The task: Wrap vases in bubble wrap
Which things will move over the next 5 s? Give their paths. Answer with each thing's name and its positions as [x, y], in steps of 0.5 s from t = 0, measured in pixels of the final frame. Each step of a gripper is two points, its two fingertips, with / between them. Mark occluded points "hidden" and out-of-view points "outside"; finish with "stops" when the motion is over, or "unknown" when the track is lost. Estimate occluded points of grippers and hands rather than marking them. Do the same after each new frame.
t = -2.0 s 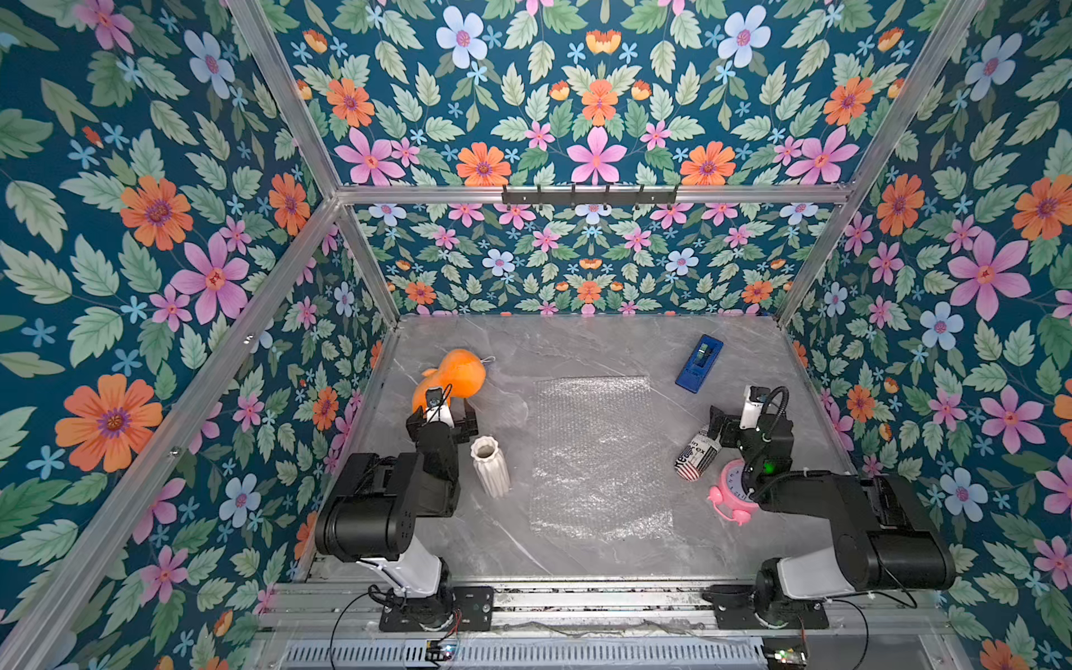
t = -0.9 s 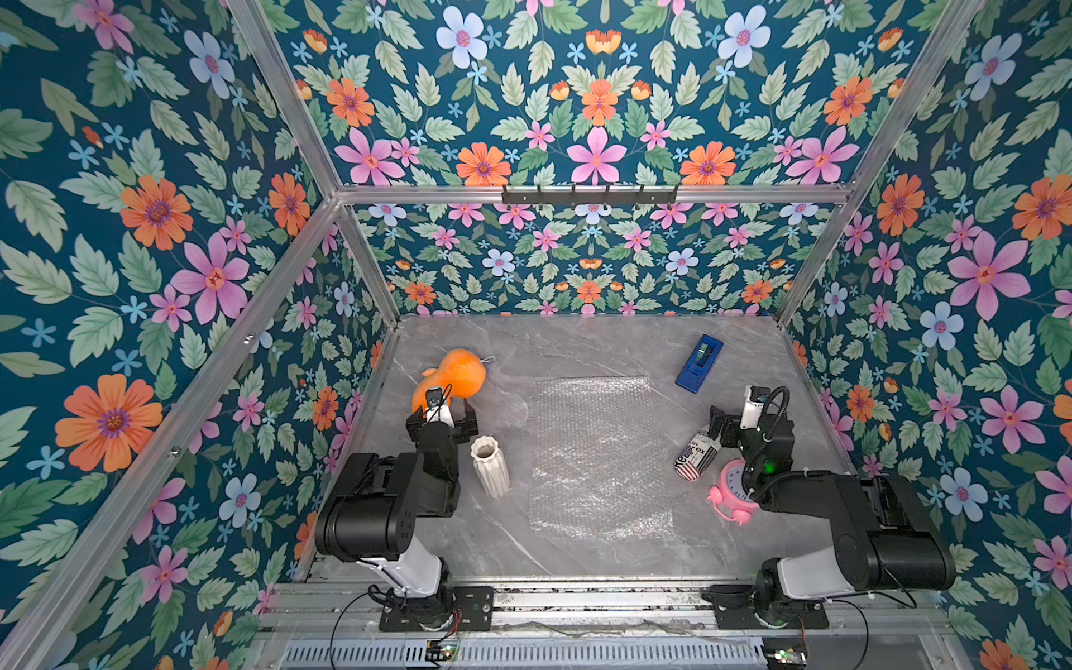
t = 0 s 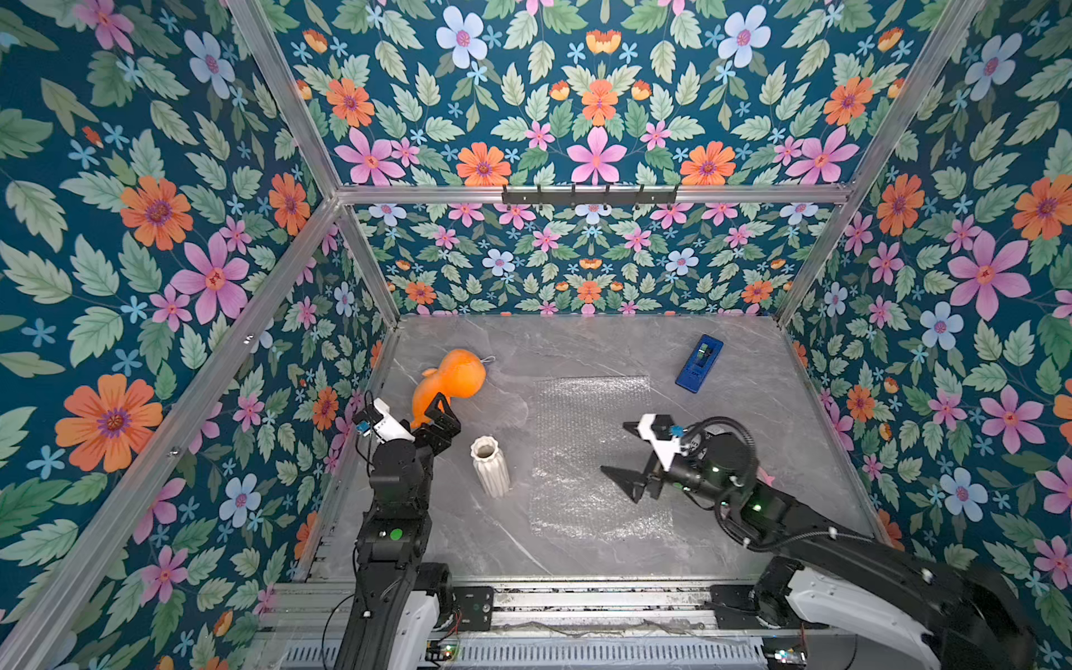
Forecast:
white ribbed vase: [489, 466] [489, 466] [489, 466] [489, 466] [493, 463] [529, 450] [610, 463] [609, 481] [604, 491] stops
robot's left gripper: [406, 420]/[440, 395] [412, 443]/[445, 416] [415, 449]/[448, 422] [415, 451]/[448, 424] [413, 449]/[444, 424] [433, 437]/[464, 423] [461, 446]/[486, 433] stops
robot's right gripper: [601, 466]/[621, 427] [515, 472]/[530, 433] [487, 479]/[498, 440] [473, 473]/[485, 440] [469, 469]/[477, 444] [510, 456]/[516, 425] [606, 494]/[602, 465] [597, 508]/[591, 481] [590, 515]/[584, 489] [582, 518]/[578, 485] [590, 520]/[587, 488]

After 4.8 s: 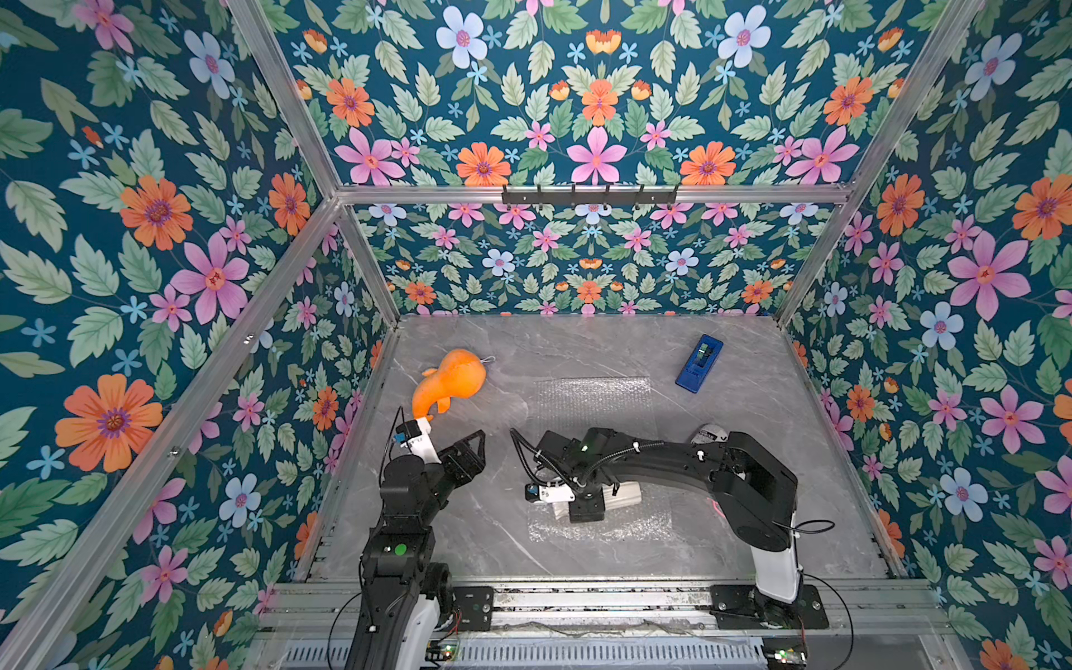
robot's left gripper: [457, 446]/[483, 432] [456, 448]/[482, 434] [456, 449]/[482, 435] [456, 449]/[482, 435] [456, 448]/[481, 434] [497, 414]/[522, 415] [528, 417]/[554, 444] stops
robot's right gripper: [584, 517]/[580, 485] [588, 512]/[585, 484] [587, 508]/[585, 481] [589, 515]/[590, 488] [587, 515]/[589, 483] [599, 520]/[603, 482] [625, 547]/[623, 525] [617, 549]/[614, 532] [607, 536]/[605, 522] [609, 525]/[609, 524] [612, 516]/[612, 515]

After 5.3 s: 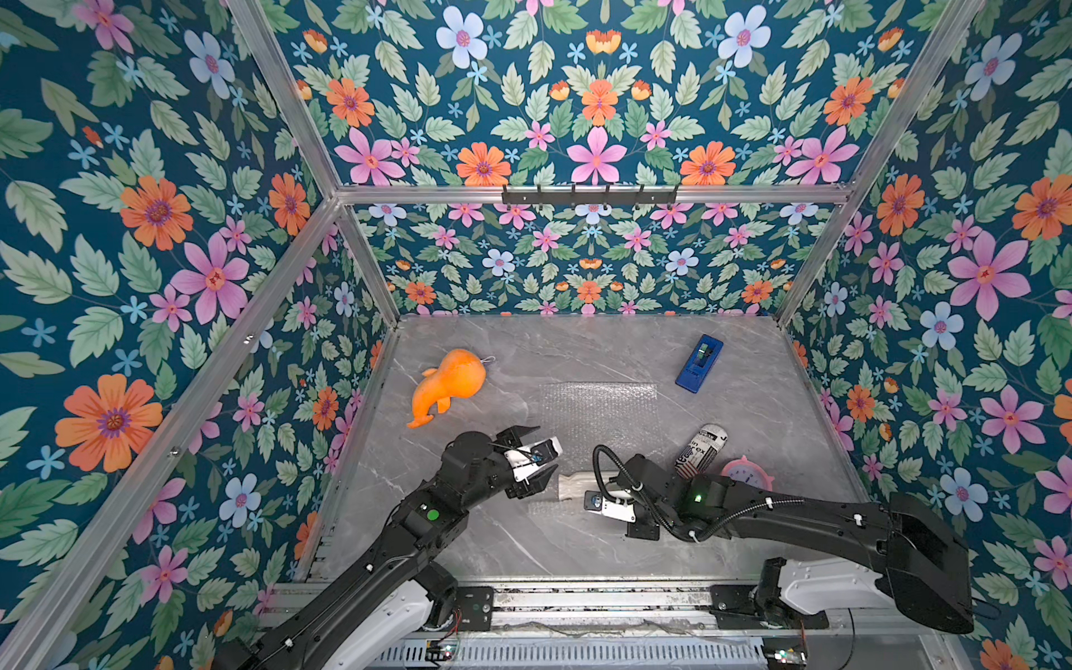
white ribbed vase: [603, 489] [605, 481] [605, 475] [605, 470] [605, 467] [606, 467] [606, 466] [606, 471] [606, 469] [602, 470] [599, 479]
robot's left gripper: [541, 429]/[557, 464] [558, 446]/[564, 484] [570, 468]/[571, 505] [585, 480]/[580, 514] [590, 470]/[584, 508] [591, 463]/[584, 497] [594, 457]/[585, 488] [598, 454]/[590, 477] [603, 461]/[594, 487] [597, 471]/[598, 498] [595, 479]/[600, 501]
robot's right gripper: [615, 511]/[615, 510] [616, 495]/[616, 495] [613, 480]/[613, 480] [609, 467]/[609, 466] [607, 459]/[607, 458] [607, 455]/[607, 455] [607, 455]/[607, 454] [612, 461]/[613, 458] [625, 440]/[634, 419] [655, 416]/[674, 387] [653, 482]/[659, 446]

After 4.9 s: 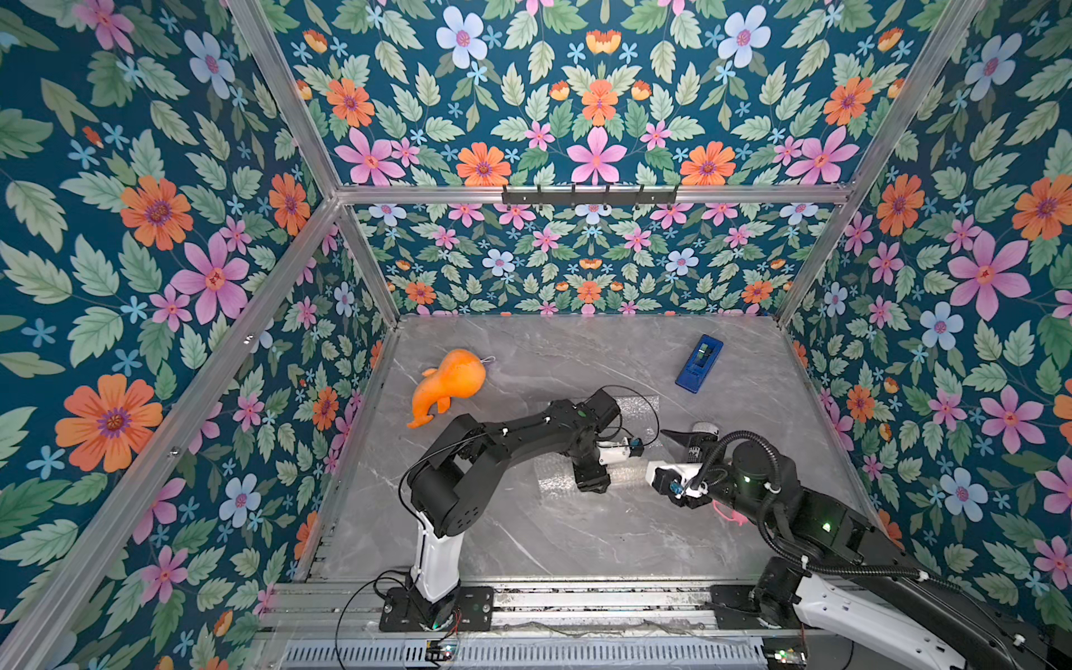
white ribbed vase: [600, 476] [595, 493] [592, 502] [590, 508] [585, 503] [581, 494] [584, 486] [589, 486] [597, 486] stops
clear bubble wrap sheet: [598, 447] [593, 465] [590, 473] [588, 477] [587, 476] [586, 470] [591, 464] [595, 464] stops
robot's left gripper: [596, 475]/[601, 498] [590, 500]/[597, 516] [586, 513]/[594, 527] [585, 512]/[593, 526] [582, 510]/[590, 525] [575, 492]/[586, 521] [563, 442]/[578, 478] [508, 368]/[539, 397] [558, 430]/[569, 468] [581, 474]/[580, 514] [587, 479]/[589, 519]
robot's right gripper: [652, 469]/[660, 434] [647, 527]/[638, 491] [621, 531]/[612, 496] [611, 525]/[606, 491] [607, 515]/[605, 487] [603, 514]/[601, 488] [606, 511]/[607, 485] [611, 509]/[612, 482] stops

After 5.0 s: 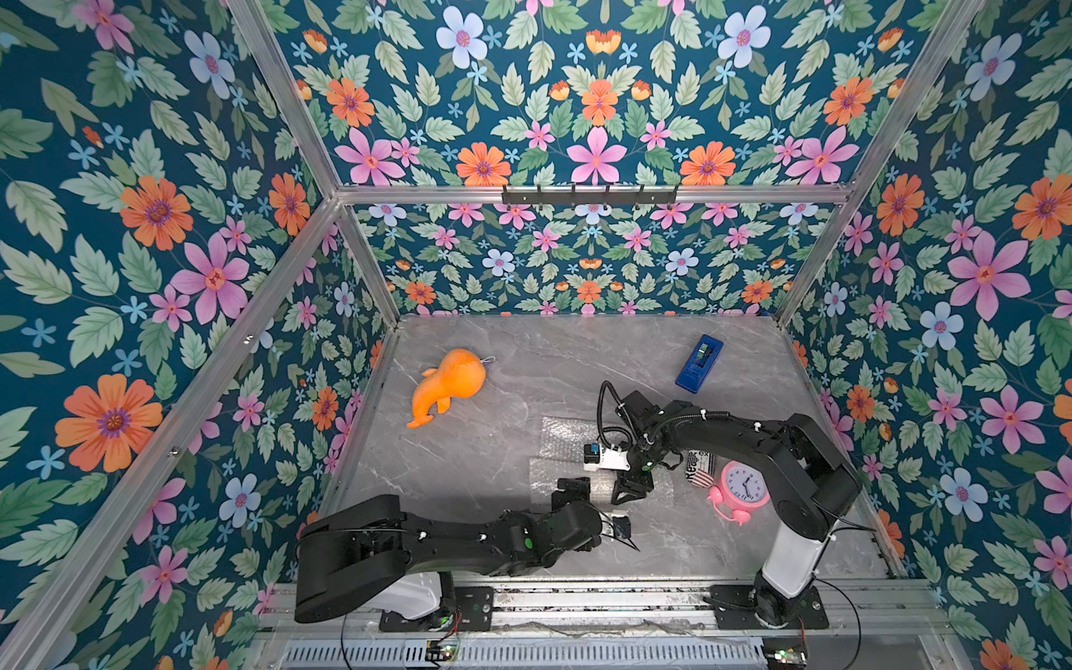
robot's left gripper: [587, 479]/[589, 519] [594, 468]/[595, 499] [606, 474]/[604, 500] [606, 470]/[608, 497] [603, 468]/[607, 491] [602, 472]/[606, 491] [602, 472]/[606, 491] [601, 471]/[606, 490] [587, 454]/[598, 487] [527, 380]/[554, 415] [551, 427]/[566, 461]
robot's right gripper: [616, 504]/[614, 482] [617, 505]/[614, 483] [626, 503]/[624, 464] [648, 440]/[665, 398] [656, 480]/[669, 434] [650, 523]/[642, 479] [627, 500]/[621, 462] [622, 481]/[620, 457] [621, 494]/[619, 469] stops

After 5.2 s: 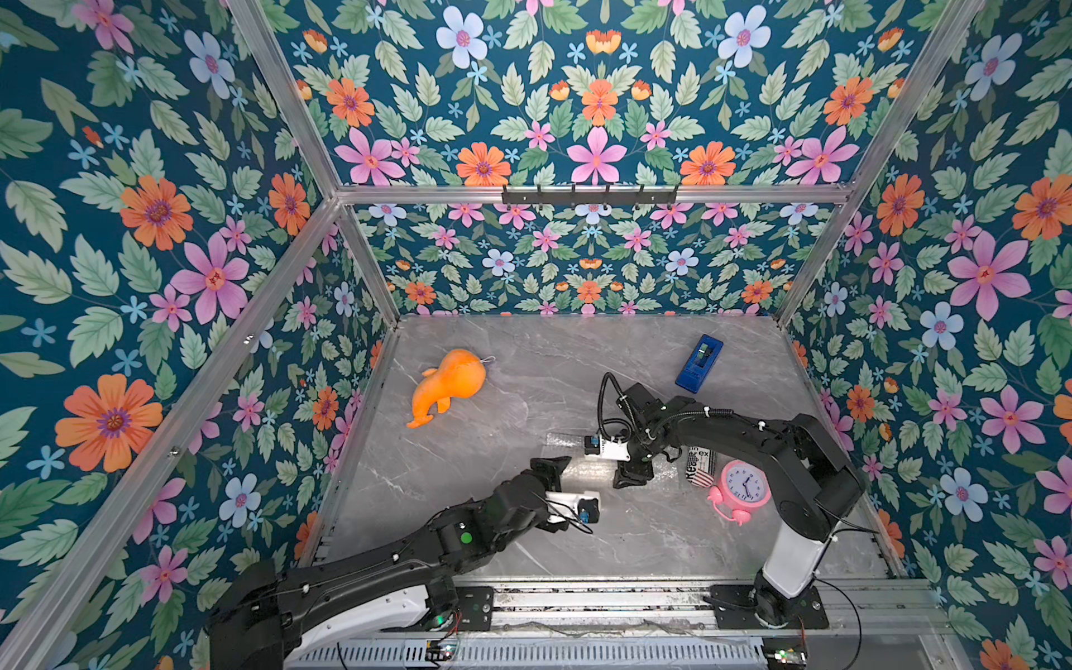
white ribbed vase: [603, 474] [605, 478] [610, 479] [615, 482] [616, 489] stops
clear bubble wrap sheet: [606, 467] [607, 472] [611, 475] [615, 479] [616, 483] [613, 486] stops
robot's left gripper: [569, 457]/[574, 495] [580, 468]/[581, 504] [593, 472]/[592, 497] [598, 473]/[595, 498] [596, 473]/[591, 497] [593, 477]/[586, 497] [596, 476]/[587, 495] [597, 475]/[588, 494] [597, 475]/[588, 494] [599, 473]/[589, 492] [598, 459]/[586, 495]
robot's right gripper: [618, 492]/[616, 469] [617, 500]/[615, 479] [618, 503]/[615, 482] [629, 498]/[631, 459] [661, 431]/[689, 426] [651, 463]/[675, 469] [632, 473]/[659, 483] [616, 484]/[642, 492] [612, 488]/[637, 486] [609, 497]/[627, 489] [608, 499]/[623, 491]

